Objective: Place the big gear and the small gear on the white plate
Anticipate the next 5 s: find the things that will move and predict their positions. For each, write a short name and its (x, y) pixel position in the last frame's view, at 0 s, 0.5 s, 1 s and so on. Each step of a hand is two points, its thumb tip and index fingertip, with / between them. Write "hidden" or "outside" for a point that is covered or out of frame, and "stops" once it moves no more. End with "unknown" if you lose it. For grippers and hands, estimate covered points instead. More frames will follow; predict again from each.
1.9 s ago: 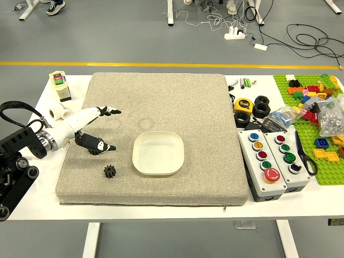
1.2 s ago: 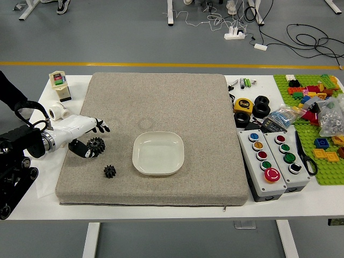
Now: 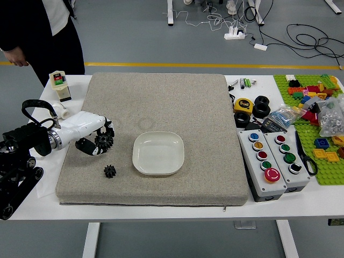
big black gear: (104, 141) (141, 146) (155, 149) (157, 156) stops
small black gear: (110, 171) (110, 171) (110, 171) (110, 171) (110, 171) (110, 171) (110, 171) (109, 172) (107, 172) (110, 167) (133, 154)
white and black robot hand: (105, 150)/(110, 136) (141, 157)/(147, 141) (154, 159)/(161, 144) (160, 160)/(175, 130) (130, 162)/(151, 131) (114, 174)/(135, 150) (111, 178)/(118, 164) (110, 179)/(113, 167) (109, 180)/(110, 168) (112, 175)/(114, 163) (137, 162)/(139, 150)

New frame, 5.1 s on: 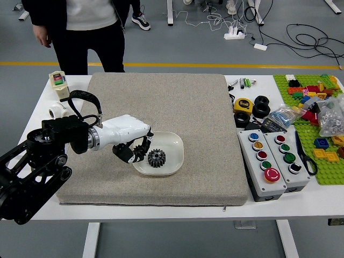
small black gear: (139, 151) (160, 141) (157, 150) stops
white and black robot hand: (142, 159)/(145, 147) (162, 148)/(165, 137) (158, 159)/(162, 144) (154, 160)/(165, 139) (143, 130)/(156, 102) (101, 83)/(91, 60) (61, 83)/(54, 74) (35, 86)/(47, 86) (64, 96)/(82, 99) (64, 98)/(83, 100) (66, 100)/(84, 101)

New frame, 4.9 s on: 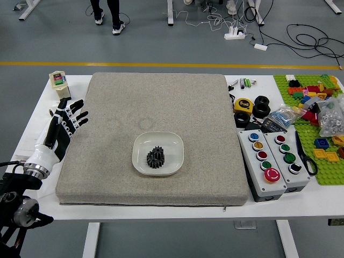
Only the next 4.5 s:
white and black robot hand: (65, 99)/(83, 101) (71, 103)/(89, 105) (71, 103)/(88, 105) (69, 102)/(86, 104) (70, 99)/(86, 103) (70, 98)/(86, 101) (68, 98)/(85, 100) (68, 97)/(85, 99) (71, 100)/(88, 102) (72, 101)/(89, 103)

